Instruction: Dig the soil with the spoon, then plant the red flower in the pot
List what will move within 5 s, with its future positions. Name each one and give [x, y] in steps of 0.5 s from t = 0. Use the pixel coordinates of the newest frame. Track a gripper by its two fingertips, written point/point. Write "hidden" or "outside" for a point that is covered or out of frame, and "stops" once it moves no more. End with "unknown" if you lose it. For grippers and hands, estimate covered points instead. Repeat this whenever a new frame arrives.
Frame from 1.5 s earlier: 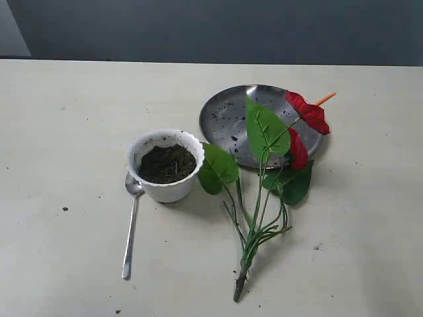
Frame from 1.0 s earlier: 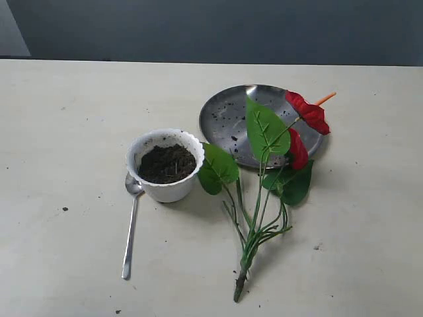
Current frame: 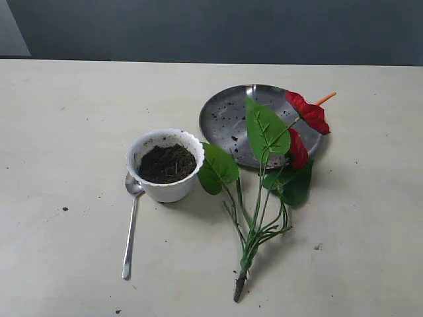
robot's right gripper: outside [134, 156]/[134, 156] [86, 193]/[86, 193] [97, 234]/[122, 213] [102, 246]/[128, 232] [109, 226]/[135, 215] [113, 230]/[139, 218] [119, 225]/[143, 212] [120, 201]/[146, 189] [108, 227]/[136, 218] [115, 220]/[142, 214]

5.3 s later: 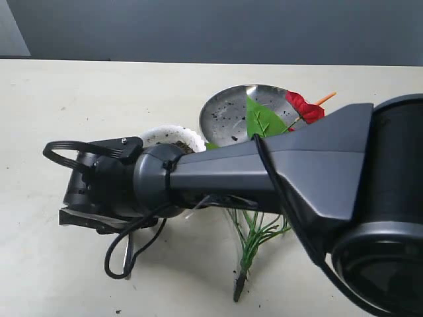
metal spoon: [132, 223] [130, 223] [124, 225] [147, 170] [167, 127] [178, 128] [189, 129] [195, 130] [195, 127] [193, 122] [193, 123]
robot's right gripper: [118, 218]/[144, 214] [120, 225]/[141, 220] [119, 229]/[122, 228] [100, 195]/[103, 194] [180, 113]/[182, 110] [197, 97]/[196, 94] [216, 86]/[214, 84] [211, 126]/[210, 124] [202, 127]/[200, 125] [197, 115]/[196, 113] [196, 126]/[195, 125]

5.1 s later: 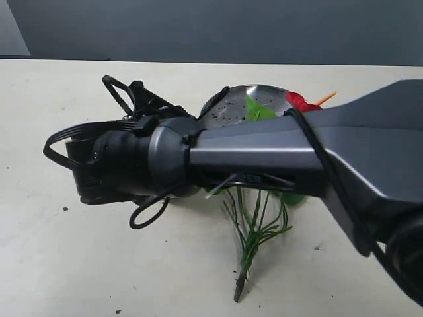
metal spoon: [192, 125] [235, 114] [263, 77] [278, 68] [270, 95] [266, 108] [262, 122] stops
red flower with green leaves: [266, 180] [266, 180] [267, 180] [266, 180] [265, 181] [265, 181] [265, 181] [266, 180] [266, 180] [266, 171] [267, 160]
robot's right gripper: [196, 123]/[195, 122] [247, 95]/[246, 93] [266, 78]/[266, 76] [282, 72]/[283, 71] [272, 108]/[273, 107] [267, 108]/[269, 104] [273, 91]/[285, 82] [279, 71]/[298, 66] [271, 180]/[303, 182] [245, 165]/[274, 172] [258, 174]/[259, 174]

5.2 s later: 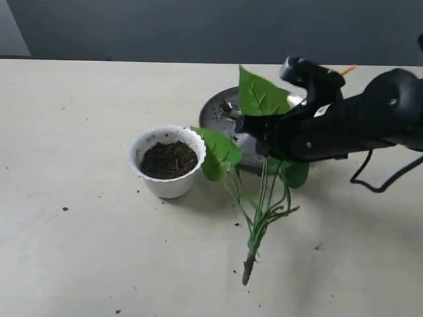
red flower with green leaves: [267, 156] [221, 107] [174, 59] [148, 39] [151, 59] [155, 73] [150, 81] [147, 85] [160, 84] [177, 85] [177, 83]
robot's right gripper: [258, 151]/[259, 151] [279, 10]/[280, 10] [177, 11]/[179, 10] [143, 26]/[145, 25] [143, 49]/[144, 48] [140, 86]/[141, 85] [145, 95]/[146, 95] [139, 106]/[140, 106] [151, 103]/[152, 102] [186, 121]/[187, 121] [187, 152]/[195, 148]

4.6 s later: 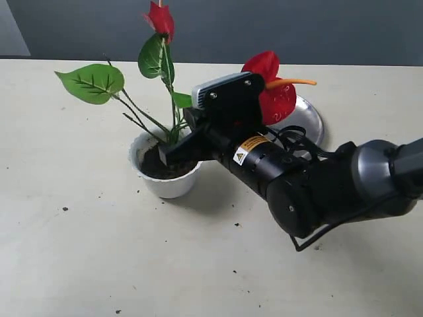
red flower with green leaves: [181, 86] [176, 82] [171, 78] stops
robot's right gripper: [186, 123]/[187, 123] [185, 162]/[196, 156] [189, 135]/[198, 131] [280, 155]/[280, 155] [307, 138]/[307, 138] [327, 109]/[327, 109] outside outside outside stops

